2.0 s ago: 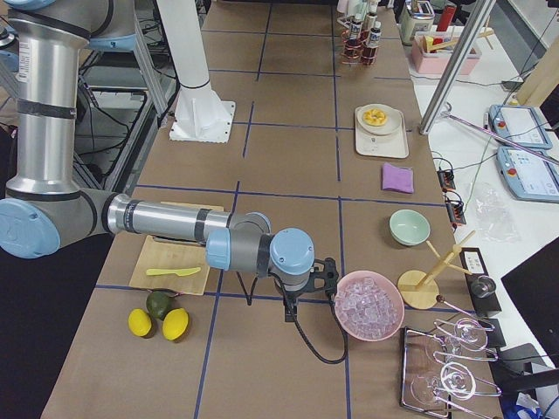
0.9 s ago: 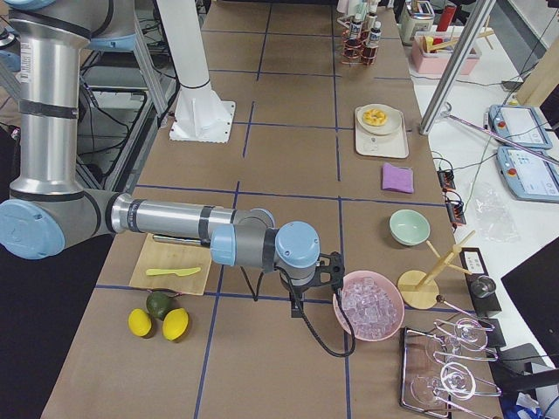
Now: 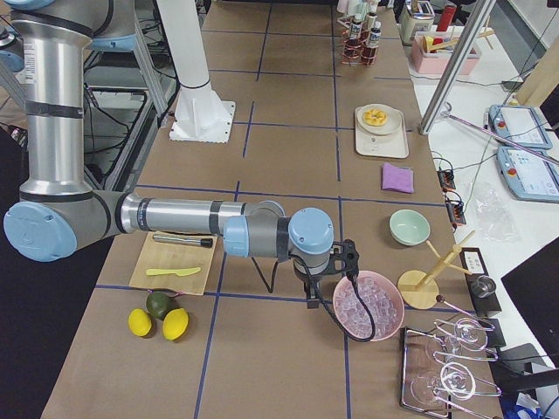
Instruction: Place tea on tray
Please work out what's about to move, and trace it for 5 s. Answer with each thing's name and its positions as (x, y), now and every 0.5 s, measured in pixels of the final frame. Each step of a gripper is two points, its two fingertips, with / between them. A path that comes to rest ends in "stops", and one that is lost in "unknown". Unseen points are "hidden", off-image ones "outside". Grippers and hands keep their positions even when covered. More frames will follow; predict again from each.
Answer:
robot's left gripper: outside outside outside/(333, 4) outside/(347, 7) (355, 7)/(355, 15) (355, 10)/(355, 19) (356, 15)/(356, 22) (356, 16)/(356, 23) (357, 18)/(357, 21) (358, 16)/(358, 19) (360, 8)/(360, 11)
robot's right gripper: (309, 267)/(312, 300) (311, 266)/(315, 298) (313, 266)/(317, 298) (316, 264)/(320, 296) stops

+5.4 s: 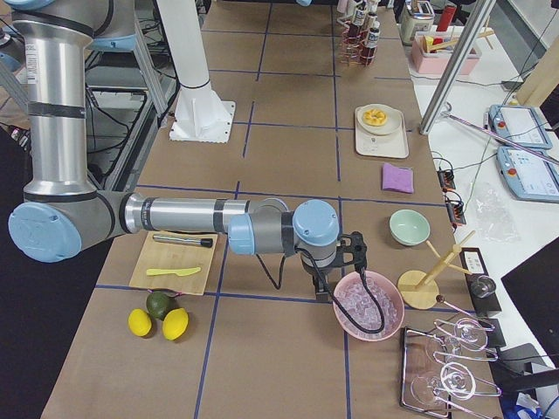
dark tea bottle with white cap: (355, 24) (350, 12) (342, 10) (330, 30) (318, 50) (313, 71) (311, 91) (310, 102) (311, 104) stops
robot's left gripper: (362, 3)/(363, 6) outside outside outside (329, 24)/(329, 28) (314, 58)/(314, 61) (318, 76)/(317, 80) (320, 85)/(320, 89) stops

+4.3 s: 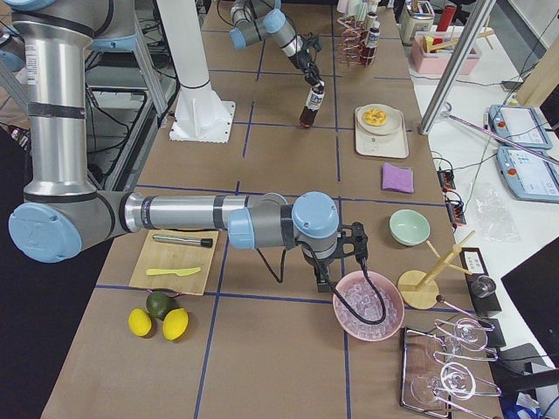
robot's left gripper: (321, 87)/(321, 91) (321, 87)/(321, 91) (321, 86)/(320, 92) (320, 78)/(319, 89) (322, 61)/(321, 71) (331, 42)/(332, 52) (335, 22)/(335, 35) (331, 2)/(327, 15) outside/(318, 5) outside/(314, 1) outside/(313, 0)
robot's right gripper: (320, 251)/(324, 283) (320, 251)/(324, 283) (320, 251)/(324, 283) (325, 246)/(328, 278) (332, 213)/(335, 244) (345, 168)/(347, 195) (348, 127)/(349, 150) (336, 93)/(335, 112) (316, 72)/(315, 89) (311, 67)/(309, 81) (313, 73)/(312, 87)

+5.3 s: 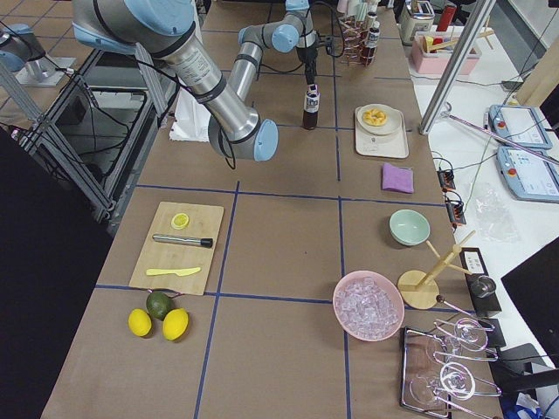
dark tea bottle with white cap: (311, 108) (311, 108) (315, 108) (327, 106) (339, 105) (354, 113) (369, 122) (384, 130) stops
robot's right gripper: (314, 77)/(313, 90) (314, 85)/(314, 95) (315, 88)/(314, 94) (320, 85)/(320, 90) (344, 84)/(344, 89) (378, 100)/(378, 105) (395, 105)/(396, 110) (393, 107)/(394, 112) (392, 109)/(393, 114) (392, 103)/(394, 115) (387, 95)/(390, 111)

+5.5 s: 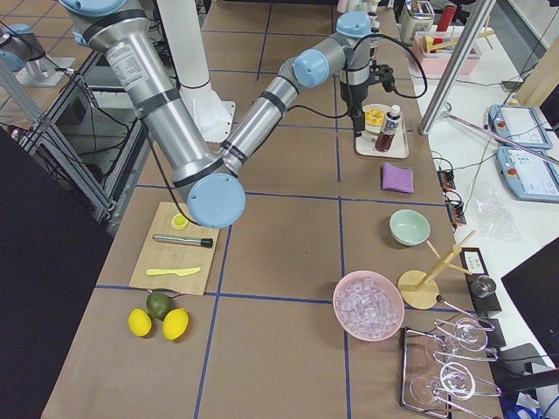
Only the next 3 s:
robot's right gripper: (353, 116)/(359, 134) (320, 175)/(331, 200) (306, 242)/(315, 273) (302, 267)/(307, 299) (297, 271)/(299, 304) stops

